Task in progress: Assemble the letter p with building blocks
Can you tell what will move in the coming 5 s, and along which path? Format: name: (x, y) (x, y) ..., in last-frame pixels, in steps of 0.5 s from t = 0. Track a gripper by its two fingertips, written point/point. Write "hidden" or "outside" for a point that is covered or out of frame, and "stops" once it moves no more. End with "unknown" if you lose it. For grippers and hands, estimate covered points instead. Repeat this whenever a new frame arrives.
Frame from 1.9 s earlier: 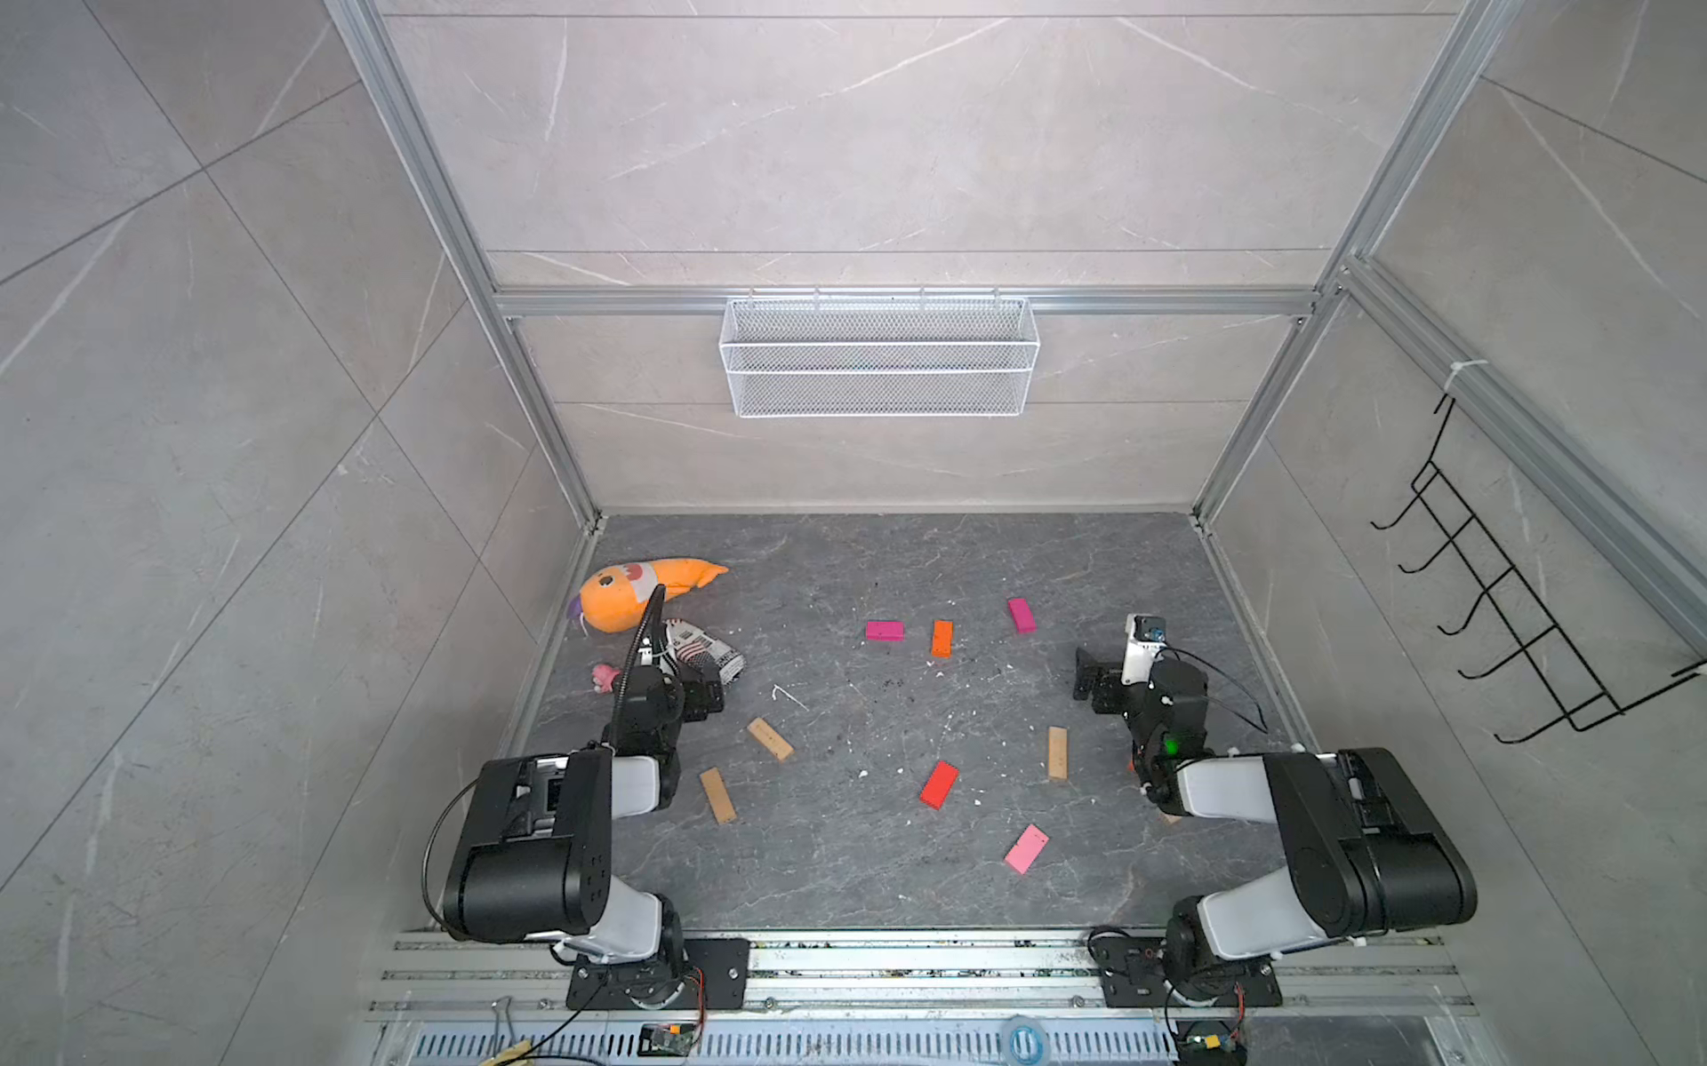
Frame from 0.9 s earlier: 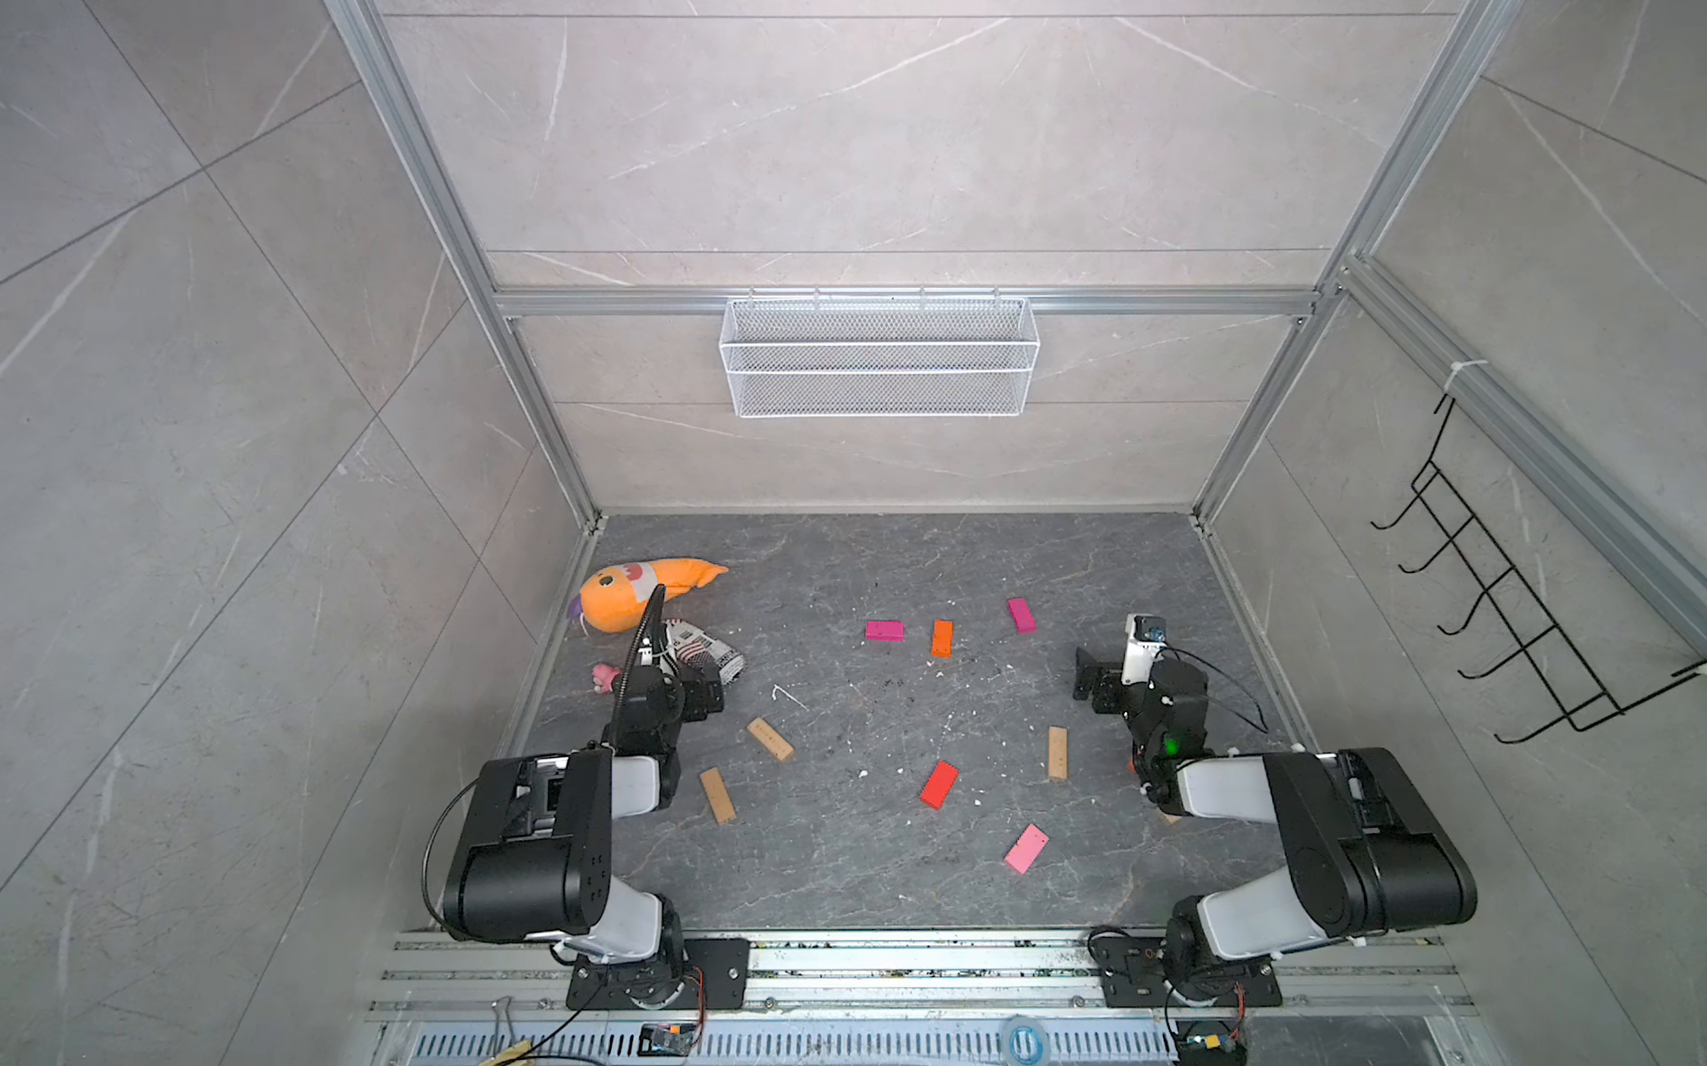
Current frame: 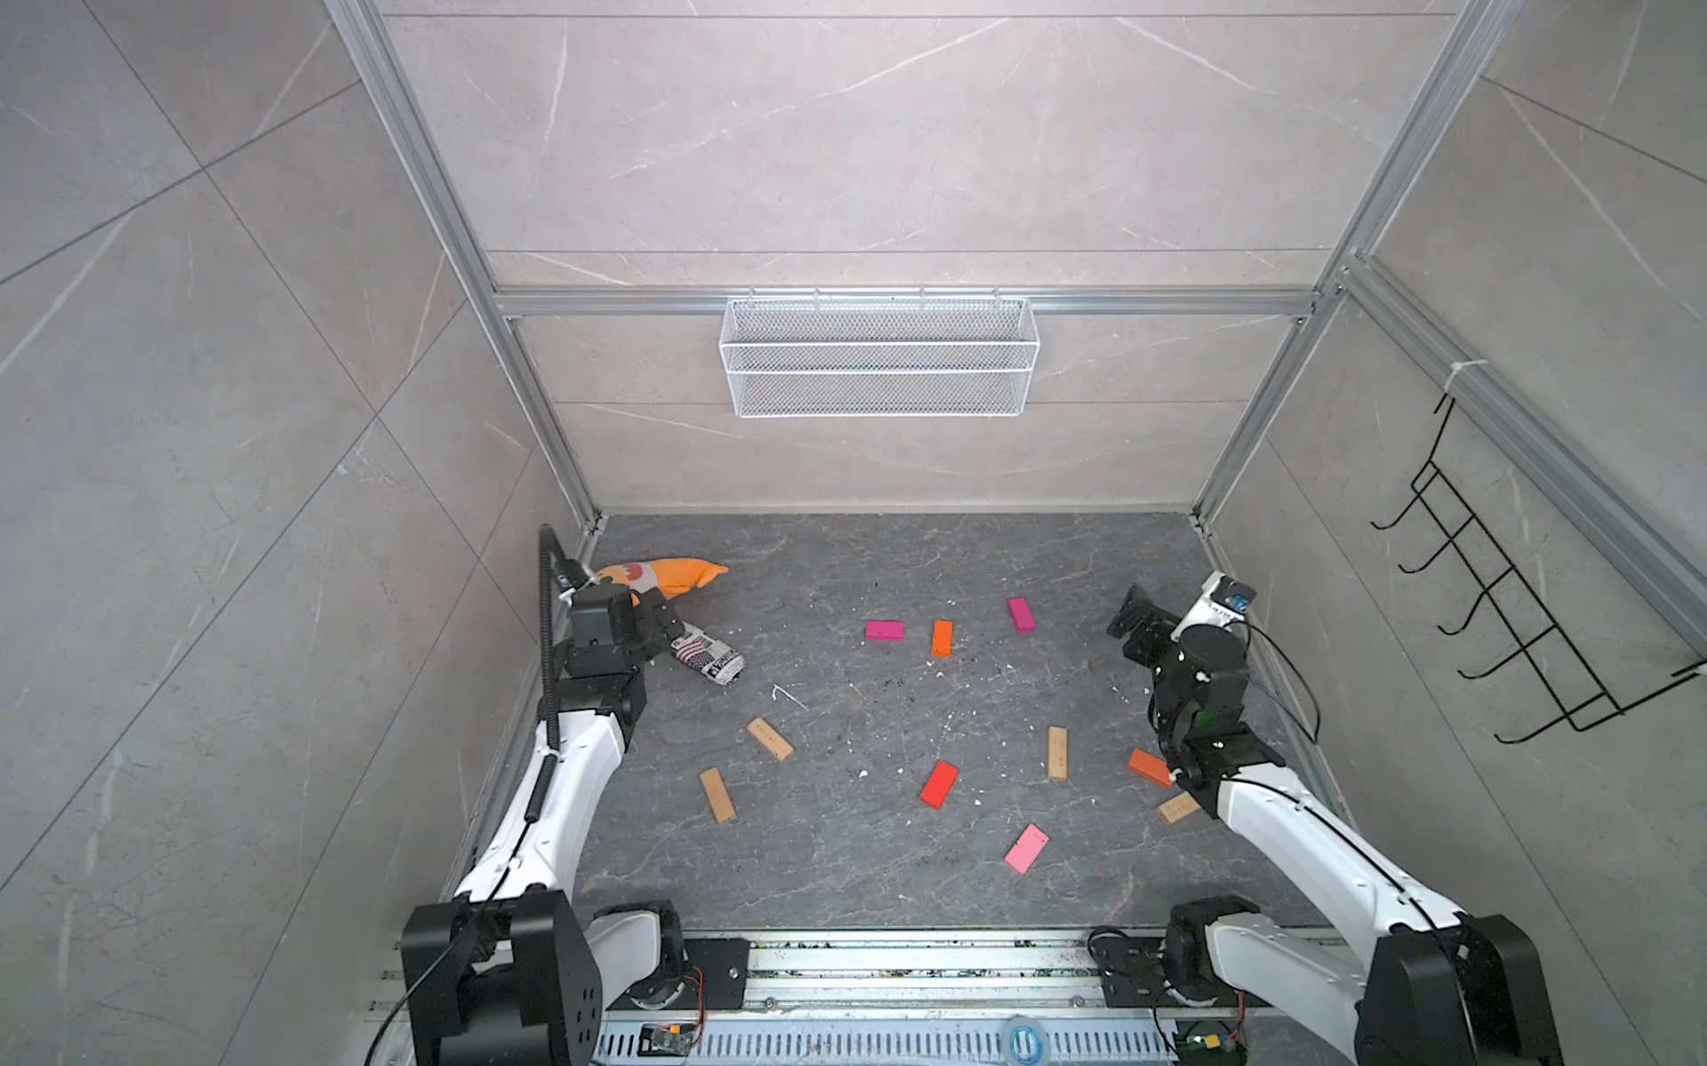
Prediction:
magenta block: (883, 632) (883, 632) (883, 632) (883, 632) hidden (884, 632) (886, 634) (872, 661) (857, 702) (862, 706) hidden
robot's left gripper: (590, 641)/(654, 602) (610, 673)/(664, 621) (728, 671)/(793, 646) (845, 653)/(903, 649) (854, 638)/(907, 635) (861, 629)/(909, 619) (877, 634)/(912, 621) (856, 657)/(892, 650) (837, 695)/(875, 691) (853, 700)/(891, 696) (847, 707)/(885, 703)
robot's right gripper: (1133, 588)/(1197, 619) (1143, 600)/(1170, 652) (1051, 627)/(1087, 669) (992, 675)/(1034, 703) (986, 687)/(1027, 715) (982, 695)/(1024, 723) (980, 701)/(1021, 730) (977, 700)/(1017, 729) (961, 713)/(1005, 740) (954, 715)/(999, 740) (942, 728)/(989, 750)

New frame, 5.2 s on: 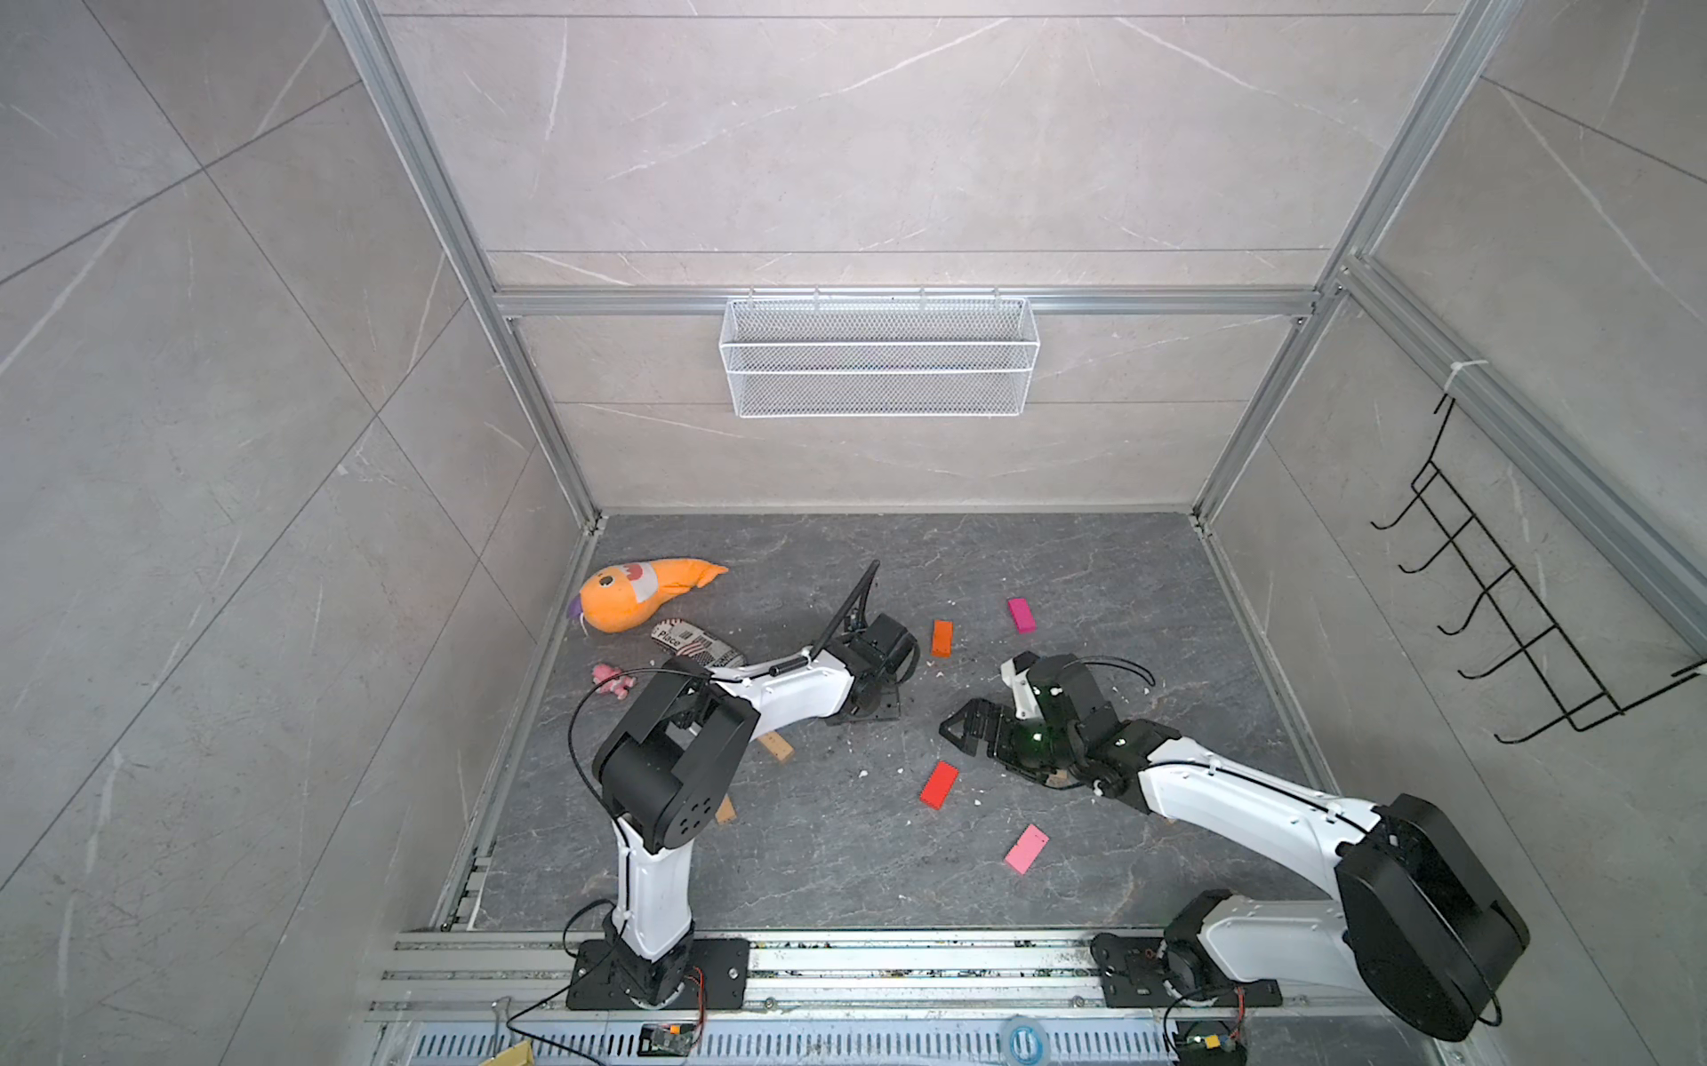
robot's left gripper: (847, 707)/(885, 703) (846, 706)/(884, 703) (840, 707)/(888, 704) (835, 706)/(898, 701) (796, 632)/(866, 624) (766, 659)/(836, 668) (734, 653)/(796, 646) stops
robot's right gripper: (941, 729)/(989, 751) (942, 731)/(989, 754) (941, 730)/(988, 753) (945, 730)/(995, 751) (937, 679)/(994, 694) (923, 646)/(974, 656) (923, 644)/(962, 649) (929, 647)/(955, 650) (935, 647)/(953, 649) (932, 690)/(952, 690) (913, 730)/(934, 729)

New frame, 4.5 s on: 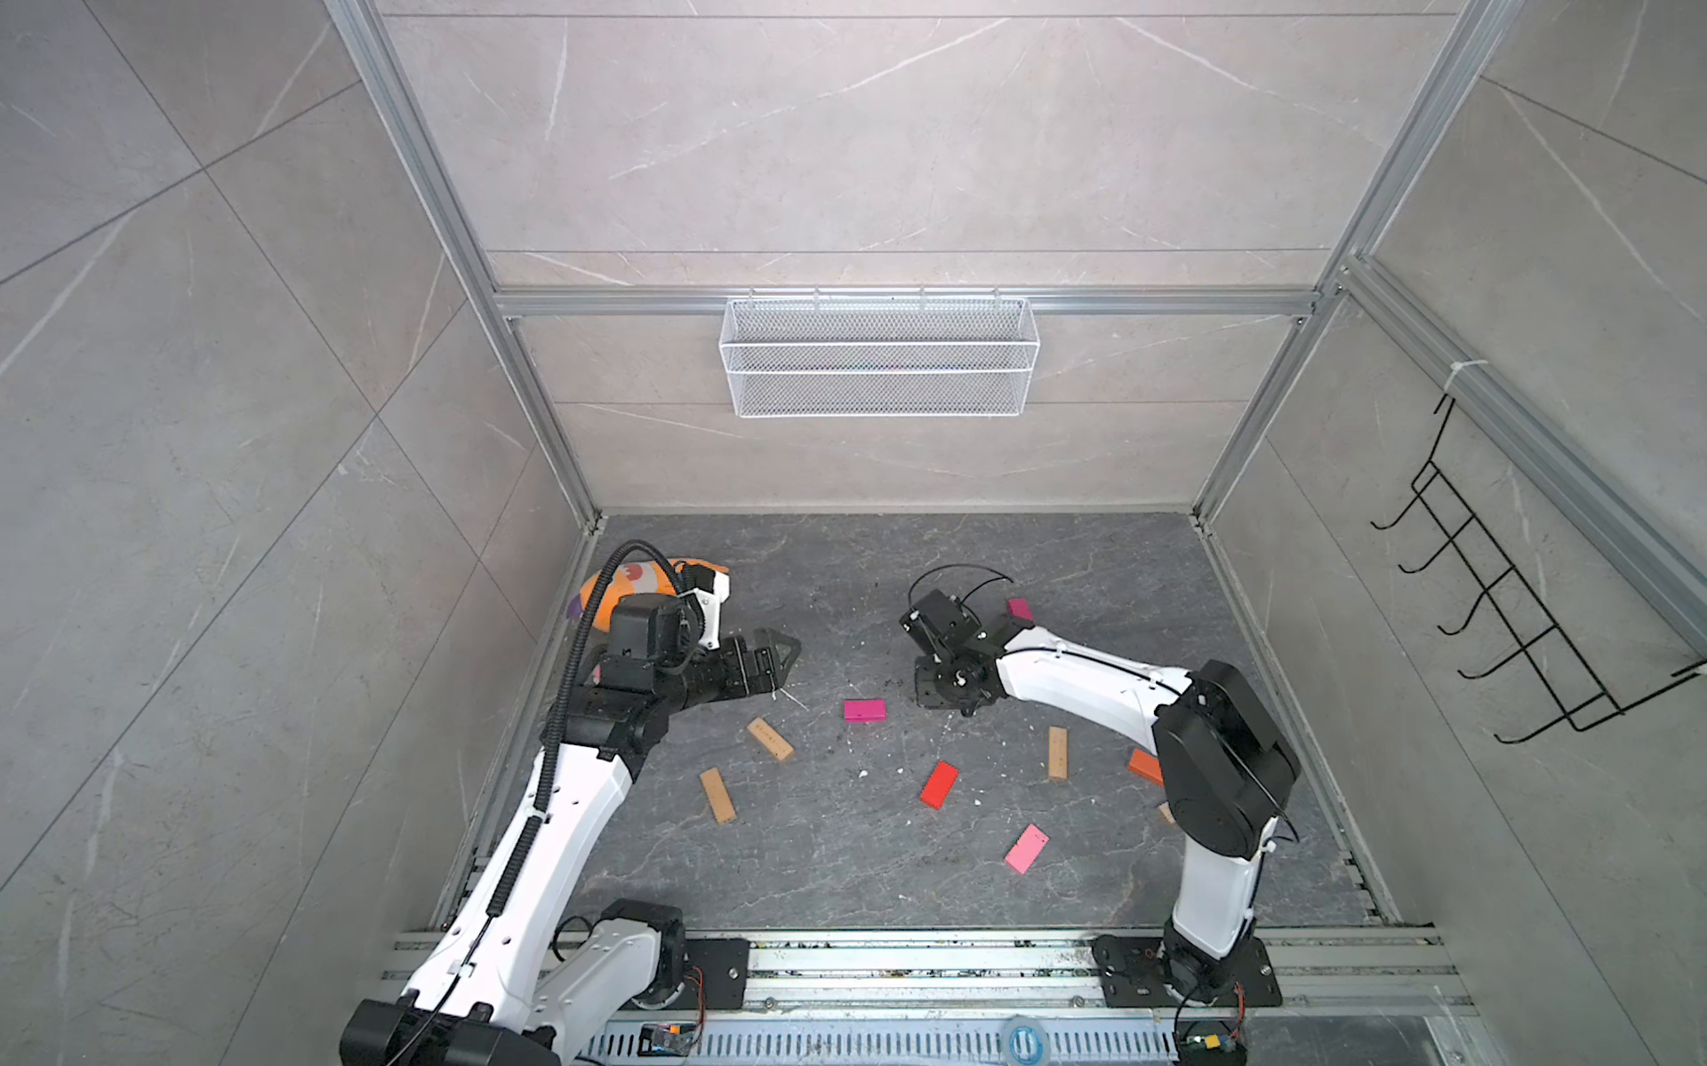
robot's right gripper: (932, 690)/(952, 690) (913, 730)/(934, 729) (896, 733)/(917, 732) (888, 735)/(917, 734) (889, 737)/(914, 736) (891, 737)/(913, 736) (890, 737)/(912, 735) (885, 734)/(907, 732) (883, 733)/(906, 730) (874, 733)/(908, 730) (865, 733)/(911, 729)

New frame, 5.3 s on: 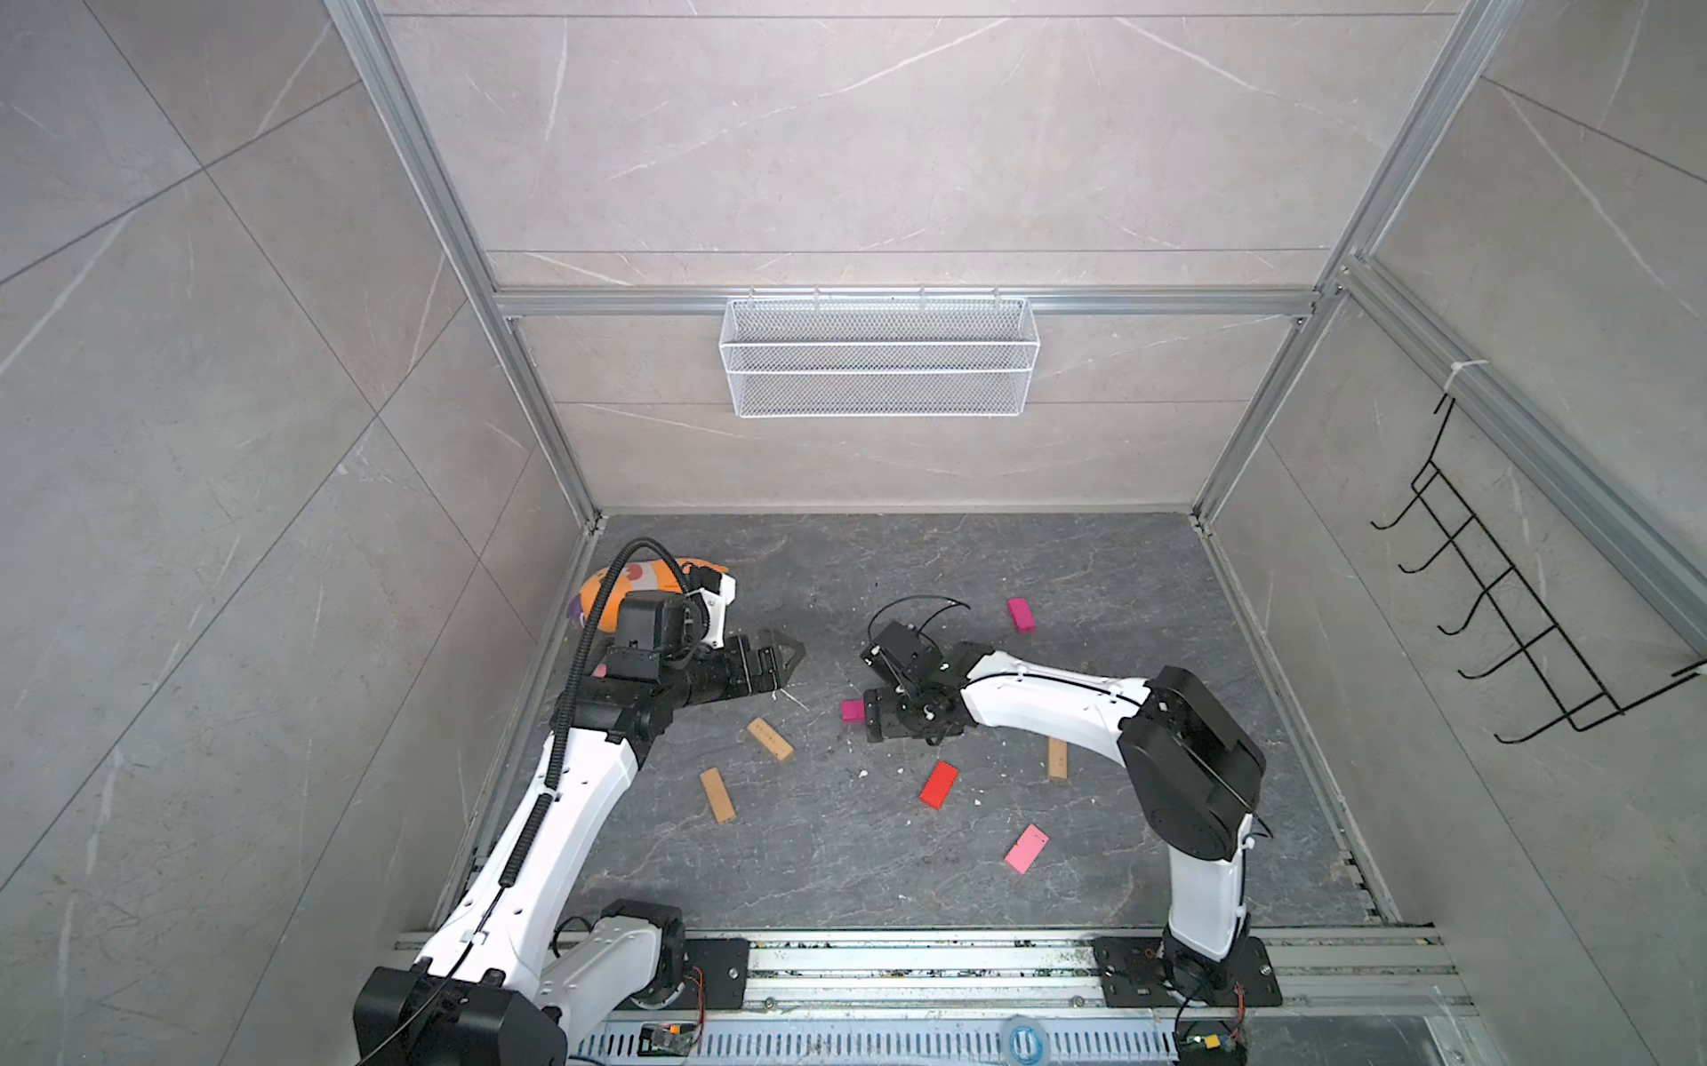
natural wood block: (771, 738) (771, 738) (771, 738) hidden hidden hidden hidden hidden (856, 754) stops
robot's left gripper: (746, 662)/(802, 650) (731, 678)/(791, 658) (741, 751)/(784, 720) (764, 771)/(796, 743) (771, 769)/(794, 748) (791, 755)/(807, 745) (847, 771)/(866, 766) stops
robot's right gripper: (872, 724)/(927, 719) (892, 710)/(954, 705) (916, 736)/(972, 725) (942, 751)/(995, 736) (942, 760)/(995, 744) (942, 761)/(997, 746) (955, 726)/(1009, 727) (960, 729)/(1012, 733) stops

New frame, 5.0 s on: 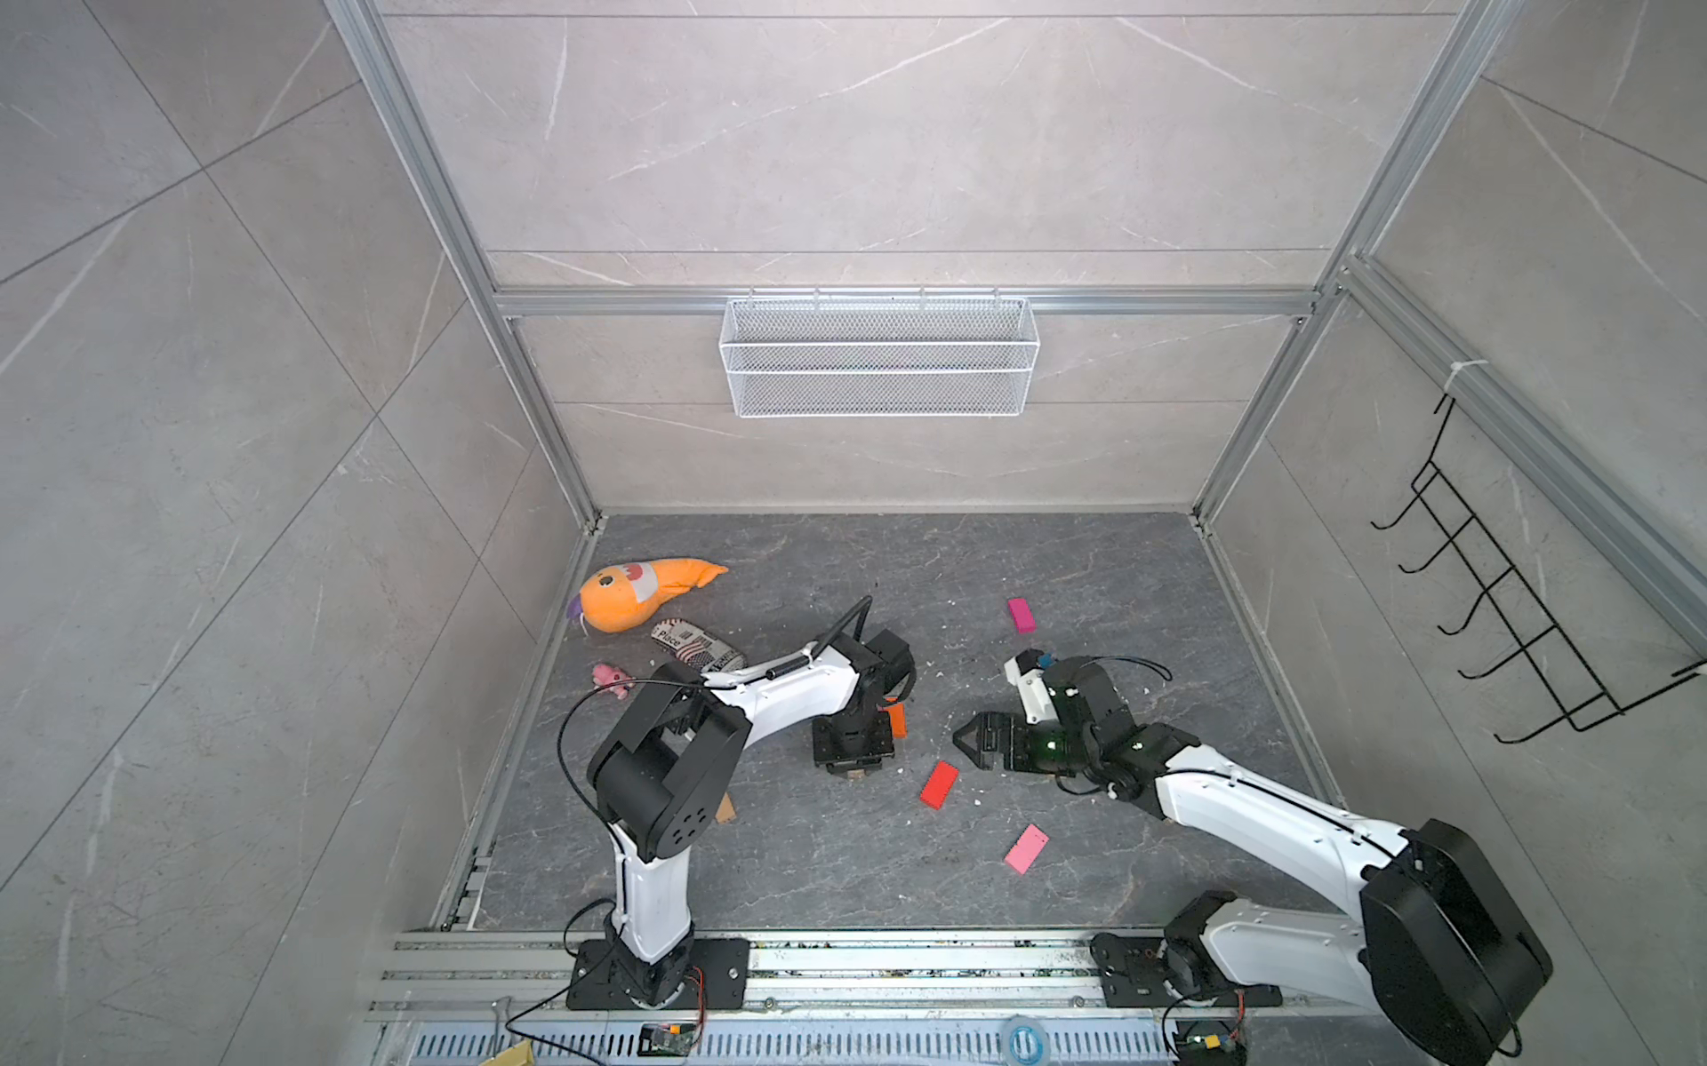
robot's left gripper: (848, 774)/(866, 772) (847, 772)/(864, 770) (847, 772)/(865, 769) (848, 770)/(866, 768) (848, 770)/(866, 767) (847, 770)/(868, 767) (845, 769)/(868, 765) (845, 769)/(869, 765) (843, 770)/(871, 765) (838, 764)/(884, 757) (832, 721)/(901, 712)

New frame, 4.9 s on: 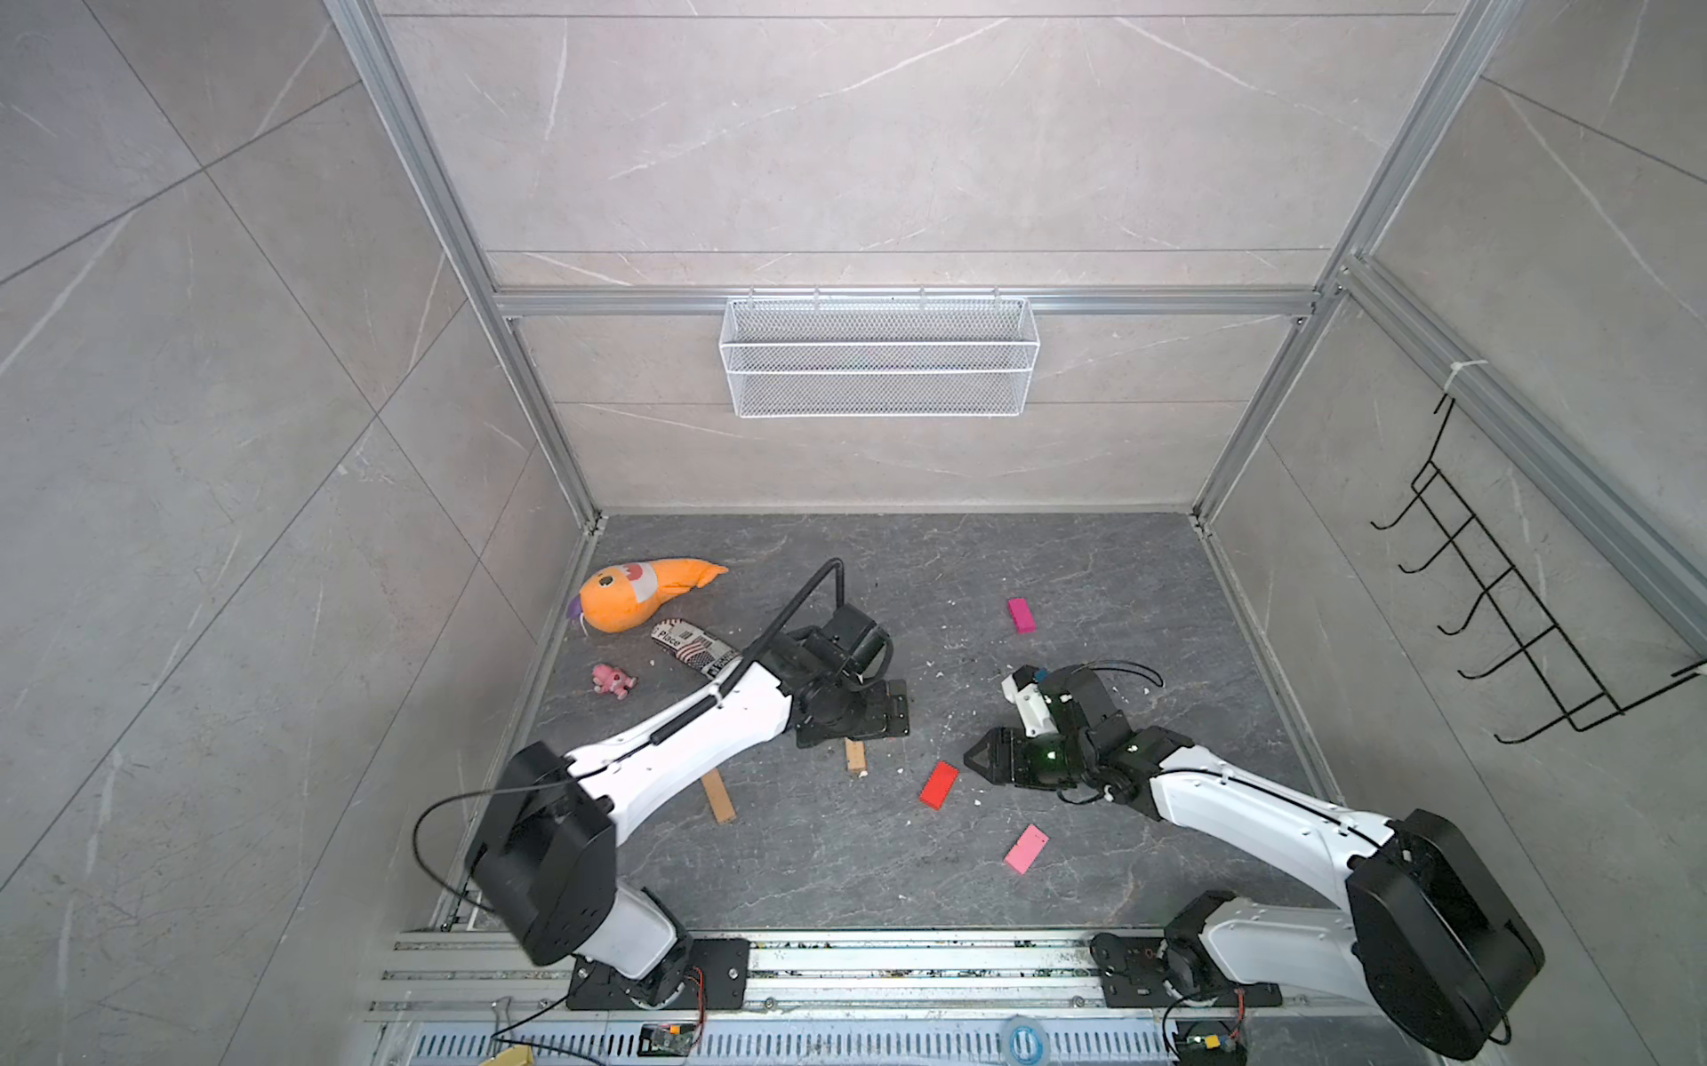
robot's left gripper: (835, 731)/(904, 721) (765, 693)/(836, 684) (763, 706)/(821, 679) (764, 713)/(823, 688) (760, 719)/(822, 708) stops
robot's right gripper: (965, 760)/(995, 765) (960, 789)/(972, 792) (936, 796)/(947, 799) (922, 788)/(947, 794) (913, 774)/(973, 776) (901, 779)/(956, 774) (905, 785)/(951, 780) (898, 769)/(938, 765) (885, 758)/(925, 755) (879, 755)/(919, 752) (872, 751)/(912, 749)

